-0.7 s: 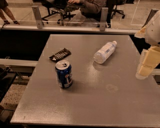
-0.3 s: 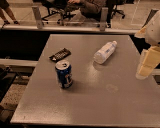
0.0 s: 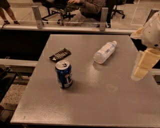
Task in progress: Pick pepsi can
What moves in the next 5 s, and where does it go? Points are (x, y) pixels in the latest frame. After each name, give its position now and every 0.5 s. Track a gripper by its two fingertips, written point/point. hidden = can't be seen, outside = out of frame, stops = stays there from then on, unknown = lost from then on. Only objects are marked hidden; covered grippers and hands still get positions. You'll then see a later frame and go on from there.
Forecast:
blue pepsi can: (64, 74) (64, 74) (64, 74) (64, 74) (64, 74) (64, 74) (64, 74) (64, 74) (64, 73) (67, 65) (69, 55)
robot gripper with yellow fingers: (134, 79)/(130, 37) (117, 80)/(114, 38) (102, 82)/(99, 41) (88, 84)/(84, 45) (74, 86)/(70, 48) (70, 87)/(64, 50) (67, 85)/(61, 54) (65, 82)/(60, 58) (62, 79)/(58, 63) (65, 71)/(61, 54) (68, 60)/(64, 43)

